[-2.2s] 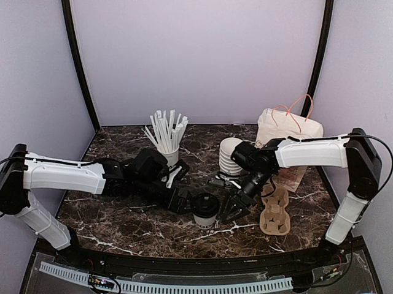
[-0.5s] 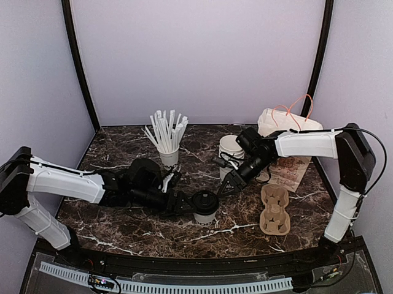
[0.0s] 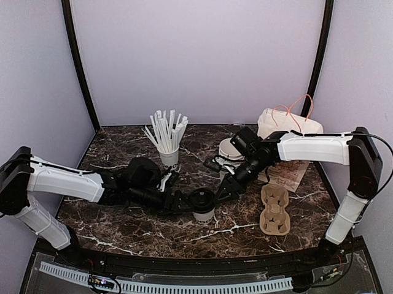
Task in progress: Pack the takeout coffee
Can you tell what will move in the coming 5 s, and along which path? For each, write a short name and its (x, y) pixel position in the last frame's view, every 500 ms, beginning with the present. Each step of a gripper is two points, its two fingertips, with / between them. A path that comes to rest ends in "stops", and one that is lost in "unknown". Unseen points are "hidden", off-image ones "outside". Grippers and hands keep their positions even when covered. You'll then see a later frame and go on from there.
white coffee cup with black lid: (203, 205) (200, 197) (195, 185) (199, 170) hidden (225, 138) (244, 146) hidden hidden hidden hidden
stack of white paper cups: (231, 163) (231, 163) (231, 163) (231, 163) (231, 163) (231, 163) (231, 163) (228, 164) (209, 166) (186, 167) (180, 163)
robot's left gripper: (180, 213)/(192, 208) (172, 208)/(186, 204) (176, 202)/(189, 200) (163, 185)/(179, 182) (141, 175)/(160, 172) (153, 170)/(172, 171) (162, 166)/(180, 167) (162, 171)/(179, 172) (160, 169)/(177, 170) (154, 168)/(172, 167) (152, 170)/(170, 170)
robot's right gripper: (215, 202)/(218, 196) (216, 203)/(218, 197) (216, 203)/(219, 197) (199, 189)/(203, 175) (194, 192)/(199, 175) (219, 133)/(228, 121) (230, 144)/(240, 133) (230, 150)/(233, 146) (210, 150)/(211, 148) (187, 152)/(188, 151) (182, 154)/(189, 145)

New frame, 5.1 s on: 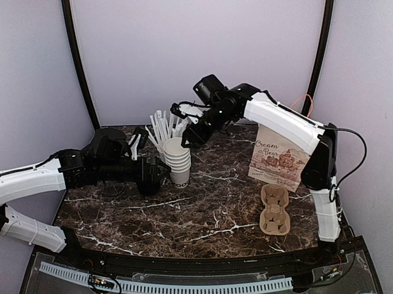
white coffee cup with black lid: hidden (316, 164) (328, 176) (328, 176) (328, 176) (325, 172) (323, 137) (317, 85) (261, 77) (235, 76) (230, 74)
robot's left gripper: (152, 170)/(170, 169) (151, 170)/(169, 170) (150, 167)/(168, 168) (149, 165)/(167, 167) (148, 169)/(166, 172) (149, 170)/(167, 172) (149, 170)/(167, 172) (157, 164)/(176, 166) (176, 129)/(186, 124) (225, 108)/(232, 103) (225, 88)/(234, 80)
robot's right gripper: (183, 146)/(192, 135) (228, 123)/(238, 112) (325, 120)/(340, 119) (326, 170)/(339, 173) (321, 172)/(330, 171) (326, 173)/(326, 173) (337, 140)/(337, 140) (334, 90)/(335, 90) (276, 85)/(276, 85) (256, 86)/(256, 86) (251, 90)/(251, 90)

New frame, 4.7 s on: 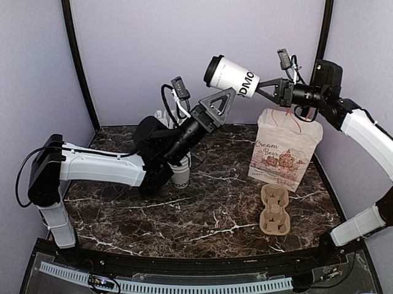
white coffee cup with black lid: (232, 77) (229, 73) (225, 84) (223, 99) (216, 137) (209, 199) (207, 208) (204, 215) (199, 223) (193, 214) (210, 212)
robot's left gripper: (226, 97)/(234, 92) (224, 88)/(233, 78) (227, 97)/(234, 87) (226, 97)/(235, 90) (214, 135)/(229, 143) (206, 192)/(218, 209) (204, 200)/(217, 217) (198, 200)/(213, 221) (194, 211)/(205, 240) (180, 202)/(197, 227) (195, 194)/(212, 215)
robot's right gripper: (254, 88)/(254, 88) (249, 93)/(250, 93) (248, 97)/(248, 97) (246, 107)/(246, 107) (262, 128)/(264, 125) (259, 143)/(262, 137) (256, 149)/(259, 143) (230, 182)/(232, 171) (226, 182)/(228, 172) (225, 182)/(227, 172) (222, 192)/(224, 184)

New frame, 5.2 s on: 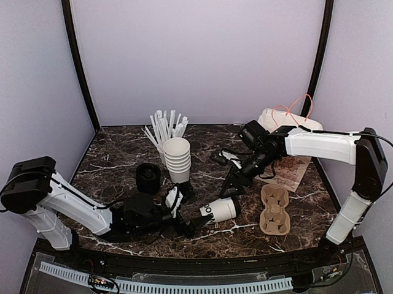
white coffee cup with black lid: (220, 210) (220, 205) (220, 204) (218, 202) (217, 191) (220, 189) (222, 194) (218, 200) (206, 204) (206, 204) (200, 205)
robot's left gripper: (195, 194)/(211, 216) (206, 187)/(221, 210) (210, 199)/(224, 219) (204, 202)/(216, 218) (210, 192)/(223, 206) (216, 190)/(229, 202) (217, 194)/(231, 206) (214, 191)/(230, 204) (201, 201)/(216, 215) (205, 199)/(218, 213) (197, 197)/(213, 213)
robot's right gripper: (221, 197)/(223, 188) (233, 182)/(237, 173) (246, 174)/(251, 164) (246, 174)/(251, 165) (241, 187)/(243, 176) (234, 188)/(236, 177) (231, 187)/(232, 182) (225, 194)/(226, 189) (216, 204)/(217, 198) (210, 205)/(210, 199) (206, 207)/(206, 201)

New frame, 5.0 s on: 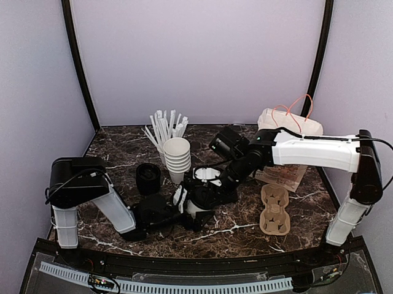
robot's left gripper: (198, 197)/(214, 213) (197, 197)/(211, 214) (206, 196)/(220, 212) (190, 195)/(204, 214) (173, 201)/(186, 220) (168, 188)/(183, 193) (168, 195)/(181, 193) (174, 199)/(185, 195) (176, 198)/(187, 195) (182, 196)/(189, 193) (187, 192)/(193, 192)
robot's right gripper: (207, 207)/(207, 200) (199, 206)/(199, 200) (210, 207)/(210, 200) (204, 207)/(204, 200) (202, 212)/(201, 203) (207, 188)/(207, 178) (215, 193)/(217, 188) (215, 202)/(217, 199) (213, 205)/(214, 202) (210, 206)/(213, 206) (214, 205)/(216, 202)

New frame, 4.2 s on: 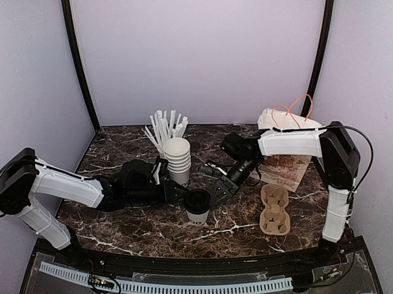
white coffee cup with black lid: (198, 206) (200, 207) (202, 207) (204, 208) (204, 208) (204, 208) (207, 208) stops
robot's left gripper: (180, 197)/(188, 194) (184, 194)/(190, 191) (189, 192)/(196, 193) (186, 187)/(195, 188) (181, 193)/(192, 198) (182, 205)/(195, 210) (181, 200)/(193, 203) (183, 194)/(195, 196) (182, 196)/(194, 195) (185, 201)/(197, 199) (182, 198)/(194, 196)
robot's right gripper: (212, 205)/(214, 204) (211, 206)/(213, 205) (219, 203)/(221, 199) (221, 197)/(223, 194) (215, 189)/(216, 185) (213, 195)/(213, 191) (219, 201)/(220, 198) (227, 208)/(227, 204) (228, 202)/(229, 200) stops

